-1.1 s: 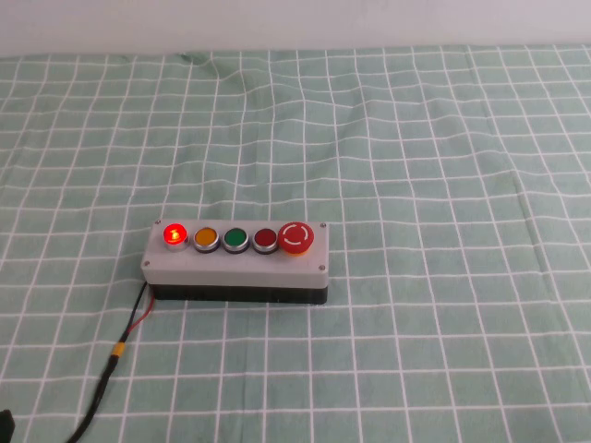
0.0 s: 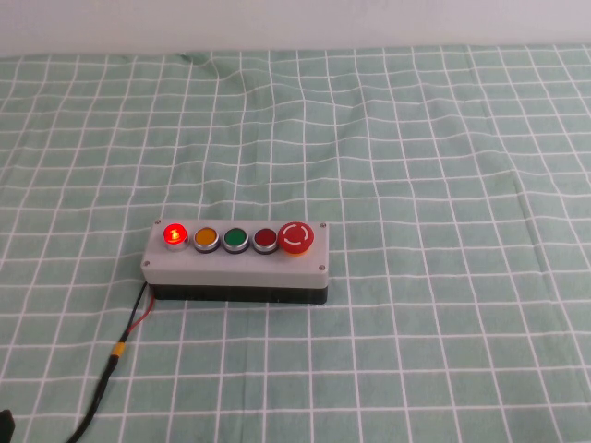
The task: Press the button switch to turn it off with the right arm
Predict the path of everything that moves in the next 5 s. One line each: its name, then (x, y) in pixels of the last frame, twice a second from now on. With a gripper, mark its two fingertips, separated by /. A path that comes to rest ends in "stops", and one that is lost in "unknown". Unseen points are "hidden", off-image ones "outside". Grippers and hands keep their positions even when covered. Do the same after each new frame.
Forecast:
robot's right gripper: outside outside outside outside outside outside (552, 208)/(552, 208) (356, 148)/(356, 148) (178, 172)/(178, 172) (172, 238)/(172, 238) (152, 172)/(152, 172)

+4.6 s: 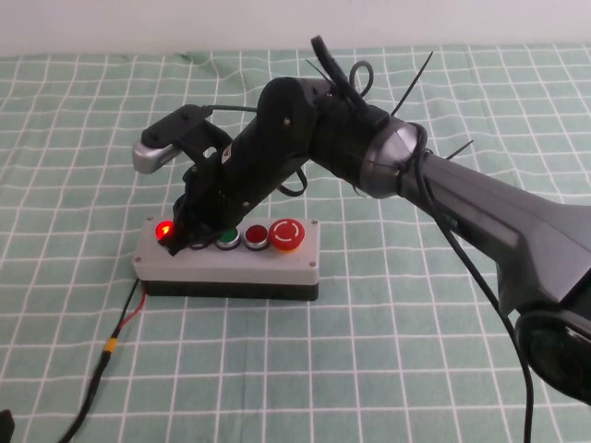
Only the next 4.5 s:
robot's right gripper: (174, 240)/(174, 240) (142, 151)/(142, 151) (193, 38)/(193, 38) outside outside outside outside outside outside outside

